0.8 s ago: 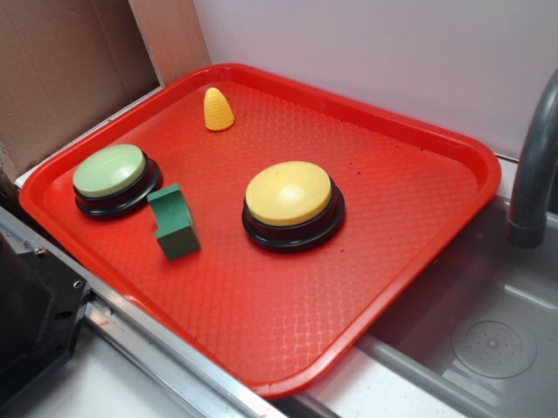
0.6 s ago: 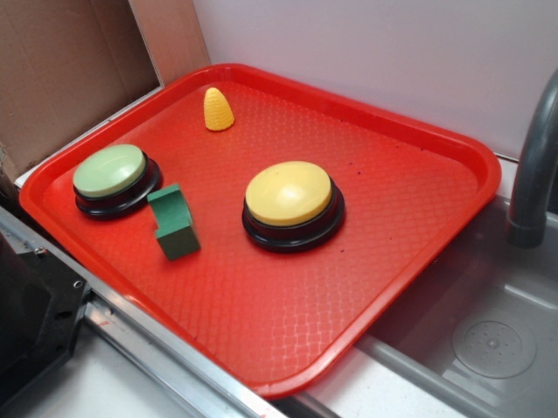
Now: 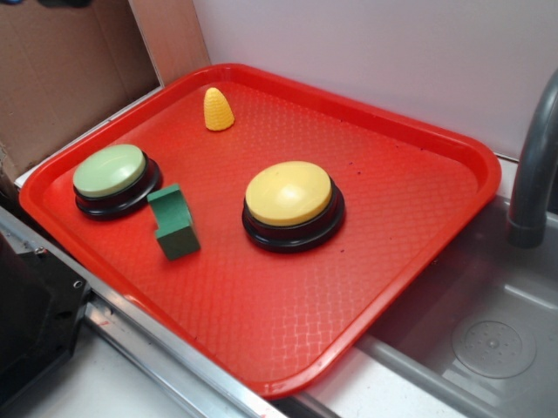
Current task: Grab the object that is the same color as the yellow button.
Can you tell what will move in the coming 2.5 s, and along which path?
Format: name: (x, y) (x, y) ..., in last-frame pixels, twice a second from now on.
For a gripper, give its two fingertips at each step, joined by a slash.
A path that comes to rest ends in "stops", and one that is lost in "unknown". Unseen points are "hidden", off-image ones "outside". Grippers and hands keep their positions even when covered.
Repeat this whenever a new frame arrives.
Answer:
robot's right gripper: (30, 0)/(86, 3) (121, 40)/(182, 26) (165, 75)/(222, 57) (183, 110)/(237, 95) (194, 116)/(239, 103) (203, 113)/(234, 105)

